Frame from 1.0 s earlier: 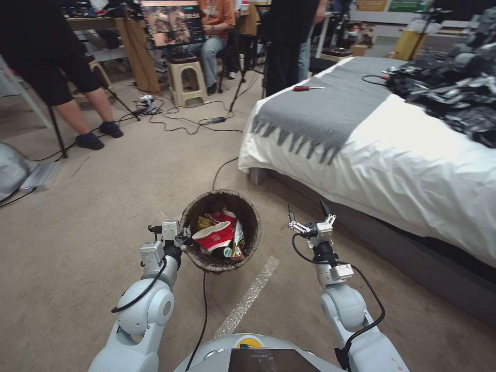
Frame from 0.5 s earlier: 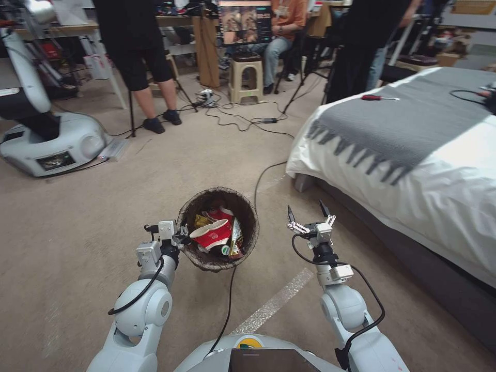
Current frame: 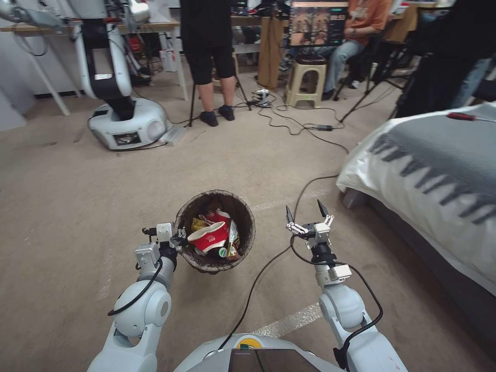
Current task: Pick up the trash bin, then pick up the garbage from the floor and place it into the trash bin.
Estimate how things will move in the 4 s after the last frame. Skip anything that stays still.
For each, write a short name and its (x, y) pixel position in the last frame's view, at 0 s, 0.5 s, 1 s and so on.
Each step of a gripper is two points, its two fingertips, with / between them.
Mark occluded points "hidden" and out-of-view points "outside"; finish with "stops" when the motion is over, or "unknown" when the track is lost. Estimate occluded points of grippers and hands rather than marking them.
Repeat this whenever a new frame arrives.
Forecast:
round trash bin with dark liner: (215, 232) (221, 235) (223, 241) (221, 248) (219, 256) stops
robot's left gripper: (184, 220)/(185, 219) (186, 221)/(187, 221) (196, 227)/(196, 227) (195, 245)/(195, 244) (191, 250)/(200, 247) (181, 246)/(204, 241) (166, 223)/(196, 220) (159, 222)/(191, 220) (159, 223)/(191, 221)

